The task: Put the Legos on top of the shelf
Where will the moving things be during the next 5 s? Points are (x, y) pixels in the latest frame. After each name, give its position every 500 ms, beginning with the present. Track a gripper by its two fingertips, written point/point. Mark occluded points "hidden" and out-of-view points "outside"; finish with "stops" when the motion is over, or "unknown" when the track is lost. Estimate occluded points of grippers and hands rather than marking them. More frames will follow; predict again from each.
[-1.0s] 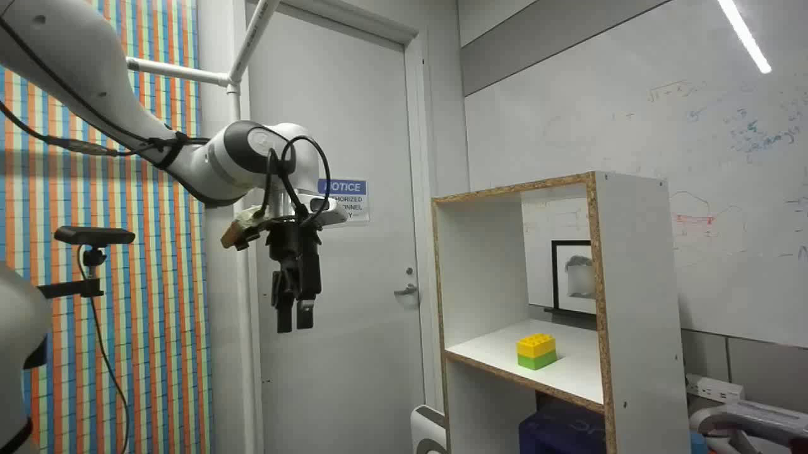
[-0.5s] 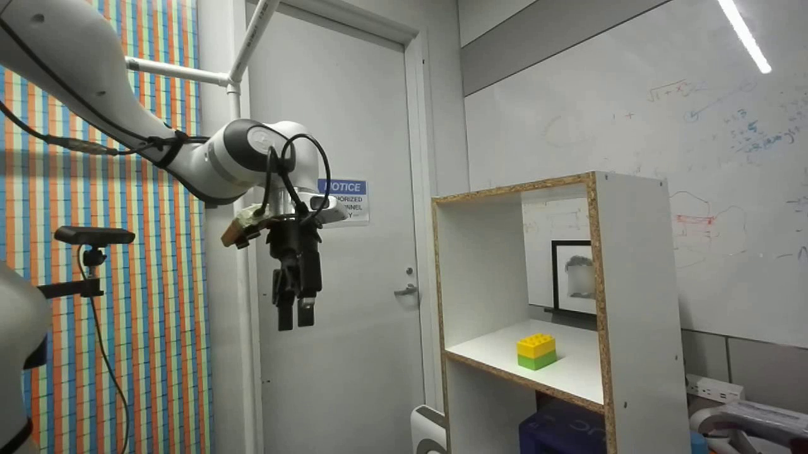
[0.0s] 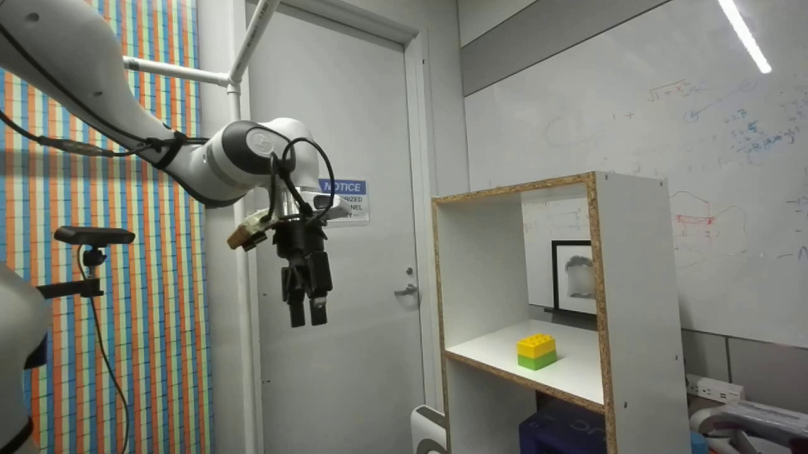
yellow and green Lego stack: (537, 352) (537, 352) (537, 352) (537, 352) (540, 354) (542, 355) (525, 361) (485, 295) (446, 178) (485, 111) (506, 113)
gripper: (321, 323)/(301, 326) (401, 307)/(376, 301) (477, 324)/(441, 310) (505, 331)/(469, 317) (549, 352)/(508, 337) (551, 364)/(529, 356) (537, 374)/(521, 367) (494, 310)/(481, 307) (449, 188)/(441, 189) (489, 82)/(482, 88) (527, 168)/(521, 167)

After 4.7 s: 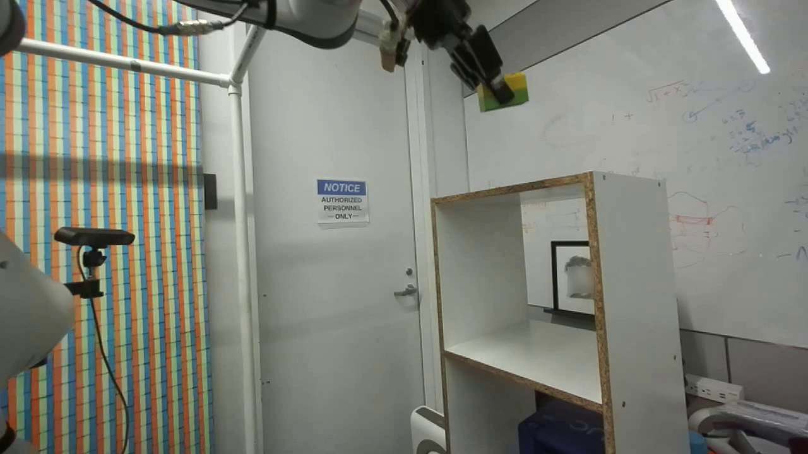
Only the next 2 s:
yellow and green Lego stack: (502, 92) (508, 124) (513, 156) (516, 178) (516, 178)
gripper: (512, 100)/(505, 104) (527, 184)/(520, 183) (513, 170)/(501, 170) (457, 168)/(444, 170) (374, 195)/(364, 200)

